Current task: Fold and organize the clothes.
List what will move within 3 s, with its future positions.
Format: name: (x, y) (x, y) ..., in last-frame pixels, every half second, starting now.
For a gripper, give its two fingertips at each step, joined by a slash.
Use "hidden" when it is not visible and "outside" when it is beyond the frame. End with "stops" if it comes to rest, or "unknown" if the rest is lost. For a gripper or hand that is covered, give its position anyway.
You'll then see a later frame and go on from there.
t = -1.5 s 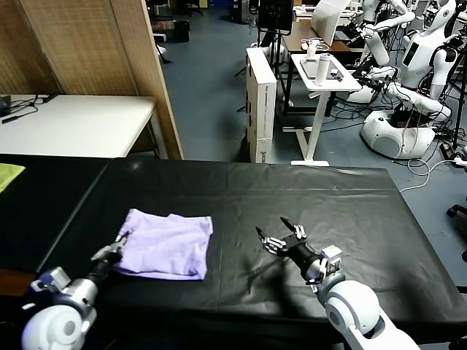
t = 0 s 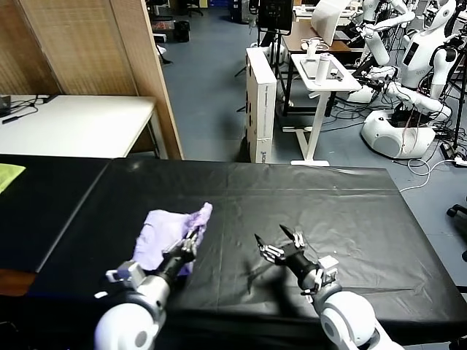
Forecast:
purple shirt: (169, 241) (186, 247) (189, 248) (191, 247) (208, 245) (230, 243) (230, 243)
robot's left gripper: (181, 222)/(185, 221) (198, 227)/(219, 224) (178, 227)/(203, 223) (154, 218)/(180, 212) (135, 219)/(162, 213) (129, 217)/(156, 211) (118, 225)/(148, 221)
robot's right gripper: (281, 224)/(256, 233) (272, 225)/(247, 232) (249, 240)/(224, 242) (231, 247)/(228, 247) (263, 236)/(261, 236) (291, 219)/(271, 225) (312, 208)/(284, 218)

